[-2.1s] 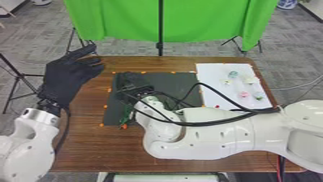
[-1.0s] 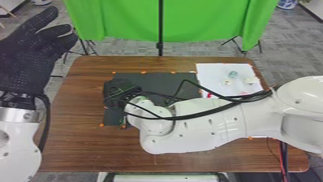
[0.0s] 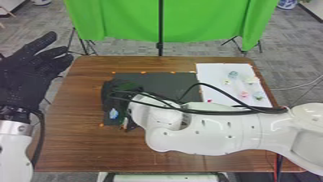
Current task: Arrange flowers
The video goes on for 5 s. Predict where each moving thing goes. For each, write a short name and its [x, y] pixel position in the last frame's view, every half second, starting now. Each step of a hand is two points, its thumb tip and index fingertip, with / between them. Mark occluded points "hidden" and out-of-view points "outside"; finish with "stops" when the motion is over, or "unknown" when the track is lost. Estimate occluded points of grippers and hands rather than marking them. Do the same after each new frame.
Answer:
pink flower: [244, 95] [244, 95] hidden hidden hidden [244, 97] [222, 87] [199, 77] [182, 69] hidden hidden
left robot hand: [26, 45]/[55, 35] [32, 61]/[58, 51] [35, 66]/[59, 57] [39, 69]/[63, 61] [41, 70]/[66, 62] [43, 69]/[67, 61] [43, 66]/[67, 58] [43, 63]/[67, 56] [43, 60]/[67, 52] [42, 52]/[69, 43] [42, 44]/[70, 34]
right robot hand: [116, 108]/[105, 107] [145, 96]/[135, 91] [192, 88]/[182, 75] [232, 86]/[223, 69] [241, 96]/[234, 84] [244, 101]/[236, 96] [223, 91]/[216, 86] [202, 82]/[197, 76] [182, 75]/[178, 69] [164, 80]/[160, 76] [146, 86]/[142, 82]

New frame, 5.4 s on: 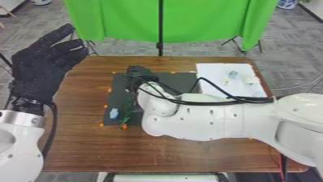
left robot hand: [41, 38]/[71, 27] [42, 37]/[72, 27] [43, 37]/[72, 27] [42, 38]/[72, 28] [42, 39]/[71, 28] [41, 39]/[71, 29] [41, 40]/[71, 30] [41, 42]/[71, 31] [37, 48]/[65, 39] [35, 58]/[62, 49] [35, 64]/[60, 55]
right robot hand: [132, 90]/[128, 87] [129, 94]/[125, 91] [128, 97]/[123, 94] [132, 97]/[127, 94] [138, 97]/[133, 92] [140, 98]/[135, 92] [137, 98]/[130, 94] [135, 99]/[126, 95] [151, 90]/[141, 83] [192, 85]/[183, 75] [227, 86]/[218, 74]

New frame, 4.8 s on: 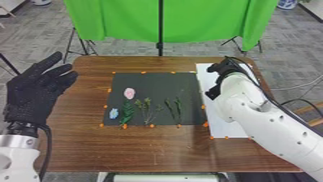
right robot hand: [218, 82]/[208, 70] [241, 92]/[232, 81] [252, 99]/[243, 91] [255, 101]/[246, 93] [261, 97]/[251, 88] [265, 98]/[255, 90] [265, 102]/[255, 94] [261, 103]/[251, 95] [258, 99]/[247, 90] [259, 97]/[249, 88] [258, 102]/[250, 97]

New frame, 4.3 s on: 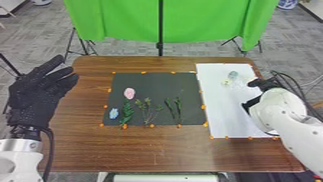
pale blue flower: hidden hidden hidden hidden hidden [251, 96] [203, 87] [163, 85] [147, 91] hidden hidden
left robot hand: [36, 68]/[62, 58] [35, 67]/[61, 58] [35, 66]/[61, 57] [33, 66]/[61, 57] [35, 66]/[62, 58] [37, 68]/[63, 59] [34, 65]/[60, 56] [32, 57]/[59, 47] [33, 47]/[61, 38] [37, 41]/[65, 31] [39, 38]/[68, 28]
right robot hand: [259, 95]/[249, 84] [258, 100]/[250, 93] [257, 105]/[251, 102] [259, 106]/[255, 103] [259, 106]/[254, 103] [253, 98]/[248, 92] [206, 89]/[201, 84] [165, 87]/[161, 81] [150, 93]/[145, 87] [140, 96]/[135, 92] [141, 95]/[136, 91]

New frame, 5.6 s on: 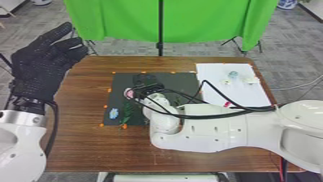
left robot hand: [40, 36]/[70, 26] [42, 37]/[71, 27] [42, 39]/[72, 29] [34, 54]/[62, 44] [29, 64]/[57, 55] [29, 66]/[56, 56] [31, 64]/[58, 55] [32, 63]/[60, 53] [33, 63]/[60, 53] [31, 64]/[59, 54] [29, 61]/[57, 51]
right robot hand: [141, 97]/[136, 93] [142, 97]/[136, 93] [143, 96]/[136, 92] [156, 90]/[147, 85] [194, 82]/[184, 76] [220, 86]/[212, 81] [228, 88]/[221, 85] [226, 89]/[221, 87] [226, 90]/[222, 88] [224, 88]/[219, 85] [202, 84]/[198, 79]

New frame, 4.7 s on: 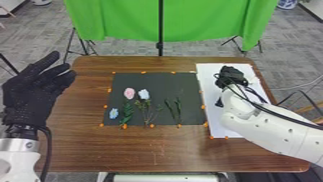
left robot hand: [30, 64]/[58, 55] [28, 59]/[56, 49] [32, 50]/[61, 40] [36, 44]/[65, 34] [38, 43]/[67, 32] [39, 46]/[68, 35] [40, 51]/[67, 42] [35, 64]/[61, 55] [31, 73]/[56, 64] stops
right robot hand: [222, 87]/[217, 83] [190, 81]/[185, 77] [156, 97]/[152, 93] [154, 97]/[150, 93] [154, 101]/[150, 97] [154, 104]/[150, 100] [156, 104]/[148, 101] [159, 100]/[149, 95] [184, 89]/[173, 82] [210, 85]/[201, 79] [228, 87]/[221, 83]

